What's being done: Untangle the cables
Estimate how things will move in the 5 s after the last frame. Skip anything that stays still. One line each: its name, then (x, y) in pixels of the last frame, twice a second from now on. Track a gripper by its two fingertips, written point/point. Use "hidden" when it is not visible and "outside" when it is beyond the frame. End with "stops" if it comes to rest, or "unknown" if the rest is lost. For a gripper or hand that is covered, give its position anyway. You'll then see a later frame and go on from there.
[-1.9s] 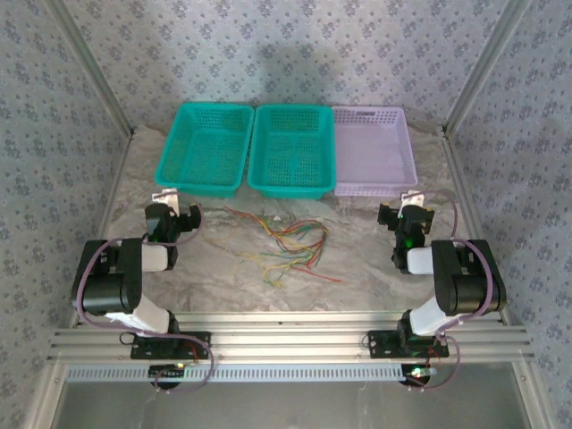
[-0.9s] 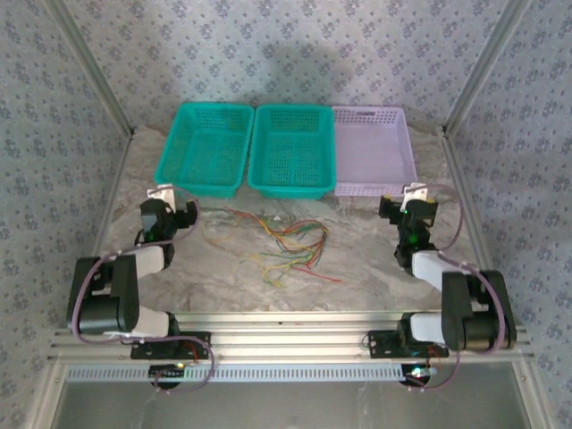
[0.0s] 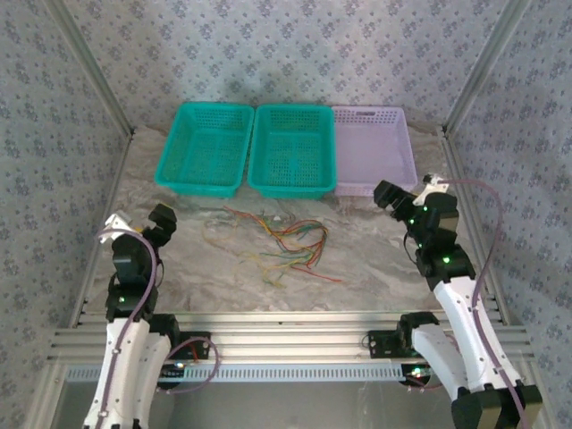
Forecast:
yellow cable: (288, 245) (288, 245) (288, 245) (288, 245) (288, 245) (288, 245) (288, 245) (288, 245) (288, 242) (290, 237) (292, 231)
robot's left gripper: (140, 228)/(160, 206) (158, 227)/(183, 205) (171, 244)/(203, 228) (186, 249)/(219, 237) (197, 257)/(231, 247) (211, 261)/(244, 253) (210, 267)/(243, 259) (211, 268)/(244, 260) (212, 268)/(245, 261) (216, 270)/(248, 262) (220, 271)/(252, 263)
robot's right gripper: (383, 183)/(410, 195) (335, 219)/(366, 219) (317, 239)/(348, 234) (309, 252)/(339, 245) (307, 260)/(332, 253) (302, 258)/(320, 252) (300, 252)/(312, 247) (297, 248)/(308, 243) (302, 245)/(302, 245) (297, 226)/(297, 226) (297, 215)/(297, 215)

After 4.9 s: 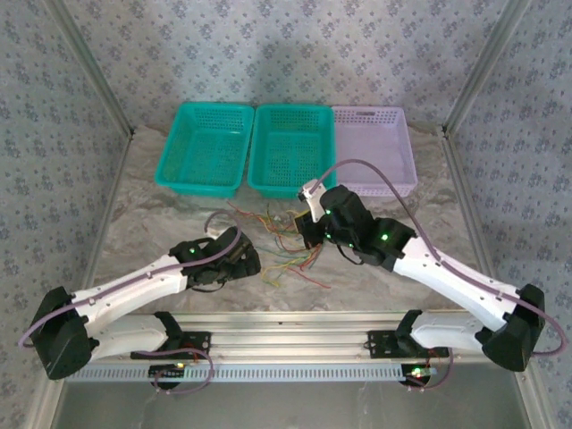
yellow cable: (291, 232) (293, 228) (295, 223) (300, 214) (307, 202) (301, 181) (289, 173) (283, 168) stops
red cable: (284, 238) (295, 244) (305, 250) (315, 251) (325, 249) (314, 243) (299, 234) (296, 232) (311, 240) (300, 239) (302, 238)
red cable: (297, 248) (305, 256) (314, 264) (324, 267) (336, 265) (324, 252) (311, 242) (308, 242) (319, 256) (312, 253) (313, 251)
yellow cable: (277, 260) (285, 265) (293, 270) (303, 272) (315, 272) (305, 266) (290, 256) (285, 254) (294, 264) stops
green cable: (291, 241) (299, 249) (306, 256) (316, 259) (328, 257) (315, 249) (301, 240) (298, 239) (310, 249) (304, 249) (305, 248)
green cable: (296, 253) (302, 260) (308, 268) (317, 270) (327, 268) (314, 262) (301, 253) (299, 253) (310, 263) (306, 262) (305, 260)
robot's left gripper: (220, 271)/(252, 263) (221, 273)/(253, 265) (227, 272)/(258, 263) (252, 266)/(283, 262) (270, 264)/(300, 266) (270, 259)/(284, 260) (257, 257)/(259, 257) (240, 250)/(263, 248) (257, 247)/(282, 248) (273, 247)/(297, 252) (263, 246)/(279, 248)
robot's right gripper: (297, 219)/(297, 219) (297, 198)/(297, 198) (297, 190)/(297, 190) (299, 179)/(299, 179) (297, 162)/(297, 162) (294, 140)/(294, 140) (288, 126)/(288, 126) (281, 134)/(281, 134) (273, 136)/(273, 136) (277, 130)/(277, 130) (276, 131)/(276, 131)

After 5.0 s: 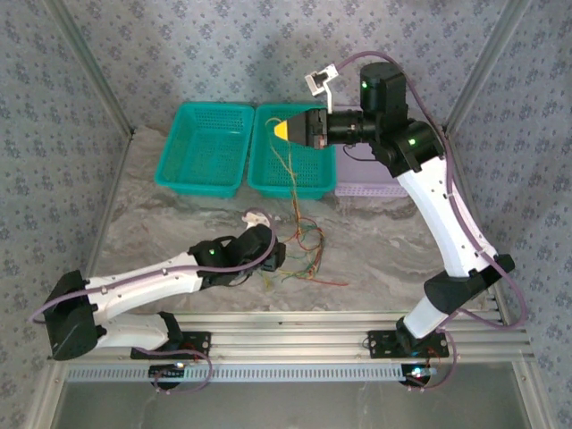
yellow cable: (285, 166) (299, 168) (313, 170) (329, 173) (349, 181) (348, 187) (325, 190) (322, 190) (317, 189) (315, 189) (342, 190)
red cable: (302, 238) (284, 237) (265, 236) (250, 235) (248, 232) (248, 236) (250, 238) (250, 240) (249, 240) (249, 240) (238, 235)
red cable: (313, 251) (296, 251) (279, 250) (266, 250) (271, 249) (272, 252) (269, 250) (270, 251) (270, 251) (270, 251) (264, 249)
yellow cable: (291, 262) (275, 260) (258, 257) (245, 256) (248, 256) (249, 257) (249, 256) (252, 256) (252, 256) (252, 256) (244, 248)
green cable: (305, 248) (287, 248) (269, 247) (255, 245) (257, 244) (258, 247) (258, 249) (260, 250) (260, 250) (260, 250) (255, 244)
green cable: (305, 260) (288, 259) (270, 258) (257, 256) (260, 256) (261, 258) (259, 258) (262, 258) (262, 258) (262, 258) (255, 253)
robot's left gripper: (263, 246)/(280, 248) (260, 236)/(261, 236) (221, 229)/(222, 229) (199, 232)/(200, 232) (193, 230)/(194, 230) (197, 230)/(197, 230) (204, 226)/(227, 219) (235, 239)/(259, 239) (243, 245)/(265, 247) (255, 243)/(264, 244) (257, 244)/(257, 244)
robot's right gripper: (277, 131)/(277, 131) (276, 134)/(276, 134) (318, 117)/(318, 117) (376, 128)/(376, 128) (413, 142)/(413, 142) (400, 165)/(400, 165) (375, 170)/(375, 170) (368, 169)/(368, 169) (362, 168)/(362, 168) (357, 163)/(357, 163) (356, 162)/(356, 162)

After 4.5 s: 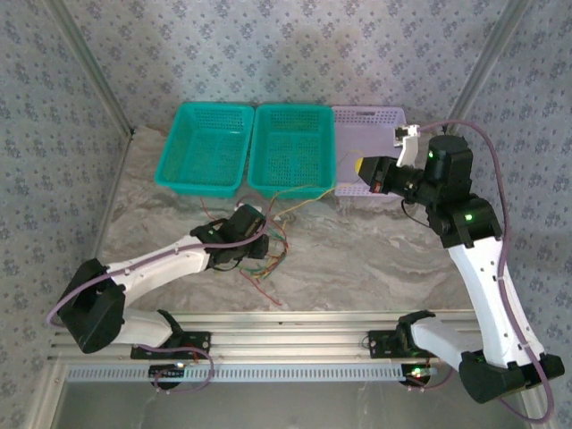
yellow cable: (315, 189) (342, 190) (370, 192) (391, 191) (394, 170) (381, 144) (367, 145) (369, 136) (378, 147) (377, 153) (376, 158)
red cable: (249, 240) (238, 235) (227, 230) (219, 227) (220, 231) (226, 237) (229, 240) (231, 241) (231, 241) stops
red cable: (270, 251) (264, 249) (258, 248) (254, 246) (258, 247) (264, 251) (265, 254) (267, 254) stops
yellow cable: (252, 256) (244, 248) (236, 240) (231, 235) (236, 240) (243, 249) (245, 253) (248, 254) stops
green cable: (260, 250) (255, 244) (250, 239) (246, 235) (249, 238) (254, 243) (256, 247) (258, 247) stops
green cable: (262, 258) (255, 253) (249, 248) (245, 245) (248, 247) (253, 253) (254, 256) (256, 256) stops
robot's left gripper: (255, 243)/(263, 244) (257, 244)/(257, 244) (229, 232)/(229, 232) (213, 232)/(213, 232) (222, 239)/(222, 239) (232, 251)/(232, 251) (236, 253)/(236, 253) (240, 252)/(240, 252) (241, 253)/(241, 253) (242, 252)/(242, 252) (246, 252)/(246, 252)
robot's right gripper: (357, 163)/(357, 163) (356, 162)/(356, 162) (400, 159)/(400, 159) (419, 168)/(419, 168) (410, 142)/(410, 142) (399, 96)/(399, 96) (386, 104)/(386, 104) (391, 73)/(391, 73) (391, 73)/(391, 73) (376, 113)/(376, 113) (375, 121)/(378, 123)

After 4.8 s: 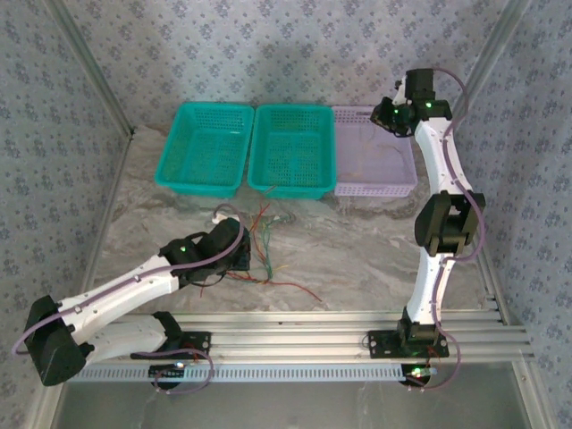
red cable: (234, 242) (237, 238) (240, 235) (242, 233) (249, 235) (248, 236) (245, 236) (242, 235) (235, 234) (213, 226) (191, 218)
red cable: (269, 254) (272, 250) (276, 247) (278, 245) (282, 244) (280, 248) (285, 247) (289, 246) (296, 245) (310, 243) (323, 241)
yellow cable: (250, 254) (252, 250) (255, 247) (256, 246) (260, 245) (258, 247) (261, 245) (264, 243) (270, 242) (287, 241) (305, 240)
green cable: (260, 247) (263, 244) (265, 242) (267, 240) (271, 240) (270, 241) (275, 240) (281, 239) (290, 237) (313, 236) (336, 234)
green cable: (258, 256) (261, 254) (263, 251) (265, 249) (269, 248) (267, 251) (272, 249) (276, 247) (284, 246) (305, 245) (325, 244)
robot's left gripper: (244, 253)/(244, 253) (247, 251)/(247, 251) (249, 240)/(249, 240) (253, 237)/(253, 237) (257, 241)/(257, 241) (255, 242)/(255, 242) (253, 243)/(253, 243) (252, 243)/(252, 243) (243, 245)/(243, 245) (233, 240)/(233, 240) (192, 229)/(192, 229)
robot's right gripper: (374, 118)/(377, 120) (368, 126)/(378, 132) (320, 170)/(335, 172) (286, 243)/(301, 242) (275, 241)/(292, 239) (270, 241)/(287, 236) (266, 247)/(280, 242) (271, 243)/(271, 243) (309, 224)/(309, 224) (354, 214)/(354, 214) (375, 219)/(376, 219)

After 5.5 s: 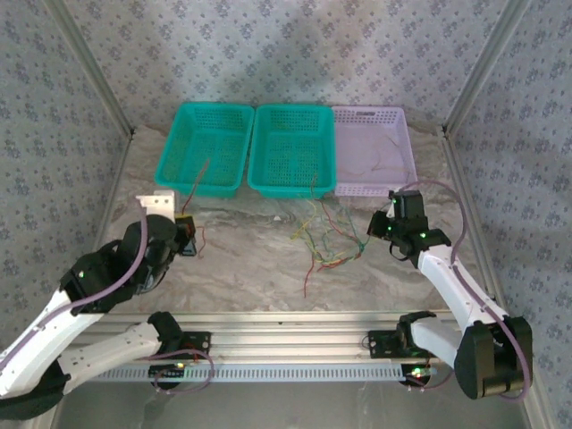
red cable: (193, 209) (251, 140) (282, 120) (296, 141) (298, 157) stops
yellow cable: (315, 240) (312, 240) (316, 246) (318, 250) (319, 251) (318, 248) (316, 245) stops
green cable: (347, 234) (341, 238) (340, 240) (340, 243) (341, 244) (340, 241) stops
robot's left gripper: (190, 217)/(190, 217) (238, 145)/(238, 145) (265, 109)/(265, 109) (288, 147)/(288, 147) (291, 169)/(292, 169) (281, 159)/(304, 161) (266, 155)/(295, 153) (297, 225)/(321, 219) (309, 216)/(323, 209) (312, 213)/(324, 204) (318, 204)/(324, 199)
robot's right gripper: (374, 221)/(375, 221) (366, 224)/(367, 224) (363, 226)/(363, 226) (361, 231)/(362, 232) (362, 231)/(362, 231) (362, 224)/(362, 224) (365, 215)/(365, 215) (365, 214)/(365, 214) (364, 224)/(364, 224) stops

